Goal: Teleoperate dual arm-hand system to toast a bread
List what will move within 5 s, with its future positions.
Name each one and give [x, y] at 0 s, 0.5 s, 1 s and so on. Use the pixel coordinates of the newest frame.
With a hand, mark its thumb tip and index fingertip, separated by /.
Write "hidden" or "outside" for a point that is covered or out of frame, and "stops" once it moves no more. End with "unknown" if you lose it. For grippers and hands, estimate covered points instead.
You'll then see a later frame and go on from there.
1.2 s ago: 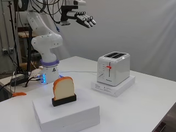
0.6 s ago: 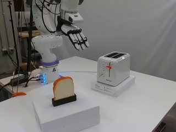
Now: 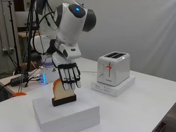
slice of bread: [64, 90] [69, 79] [87, 64] [110, 48] [117, 44] [119, 49] [118, 51] [118, 54] [117, 56] stops
five-fingered robot hand: [72, 80]/[79, 87] [72, 74]/[78, 78] [84, 61]/[91, 64] [106, 45]/[116, 47] [112, 41]/[123, 44] [115, 45]/[126, 49] [113, 47]/[126, 52] [114, 52]/[126, 56] [115, 56]/[125, 60] [108, 69]/[117, 76] [108, 68]/[118, 74]

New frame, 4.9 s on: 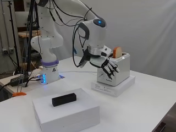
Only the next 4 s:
slice of bread: [117, 57] [118, 58] [118, 58] [118, 57] [118, 57] [118, 58] [118, 59] [118, 60] [119, 63]
five-fingered robot hand: [109, 66]/[119, 72] [106, 76]/[115, 81] [107, 72]/[117, 78] [107, 69]/[119, 75] [108, 68]/[120, 74] [108, 71]/[120, 77] [109, 73]/[120, 80] [110, 76]/[121, 84] [111, 80]/[121, 88]

